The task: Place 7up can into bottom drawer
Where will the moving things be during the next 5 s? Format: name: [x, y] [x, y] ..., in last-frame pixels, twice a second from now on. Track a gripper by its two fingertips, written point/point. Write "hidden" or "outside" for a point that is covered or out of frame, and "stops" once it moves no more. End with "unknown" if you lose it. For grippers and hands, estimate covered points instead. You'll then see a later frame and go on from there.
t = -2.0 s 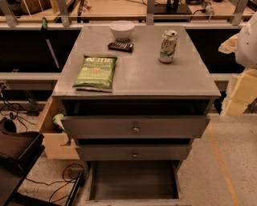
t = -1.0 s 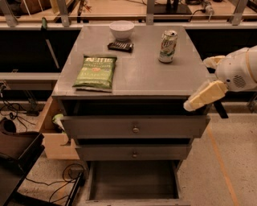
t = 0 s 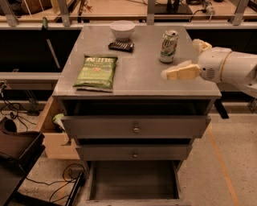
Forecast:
7up can: [168, 47] [169, 47] [167, 46] [164, 45] [164, 45] [164, 45] [167, 42] [172, 36] [183, 42] [200, 60] [232, 101]
robot gripper with yellow fingers: [163, 75]/[195, 42] [155, 68]/[187, 40] [151, 57]/[181, 35] [150, 46]/[177, 31] [153, 42]/[173, 31] [155, 38]/[167, 31] [159, 33]/[167, 27] [165, 27]/[172, 20] [175, 35]/[185, 23] [192, 55]/[204, 38] [228, 98]/[240, 78]

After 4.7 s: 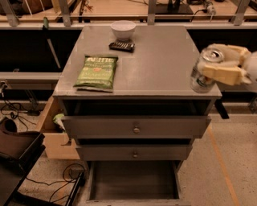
7up can: [206, 70] [236, 108] [247, 129] [226, 146] [203, 160] [179, 172] [170, 176] [158, 179] [145, 181] [132, 182] [126, 182]
robot gripper with yellow fingers: [200, 67]/[212, 48] [233, 106]/[244, 86] [249, 129]/[255, 109] [223, 148]/[231, 127] [198, 163]/[205, 143] [174, 177]/[179, 157] [165, 182]/[169, 161] [153, 183]/[158, 165] [139, 184]/[145, 168] [127, 184]/[133, 170] [121, 183]/[126, 170]

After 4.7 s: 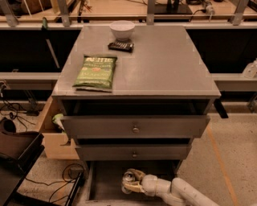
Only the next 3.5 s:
7up can: [128, 183] [125, 181] [120, 180] [114, 178] [109, 176] [109, 176] [108, 177] [107, 178]
robot gripper with yellow fingers: [123, 184]/[129, 171] [120, 183]/[125, 169] [115, 182]/[120, 168] [110, 181]/[114, 167] [104, 181]/[108, 166] [104, 181]/[108, 166] [103, 182]/[106, 167] [102, 183]/[105, 167]

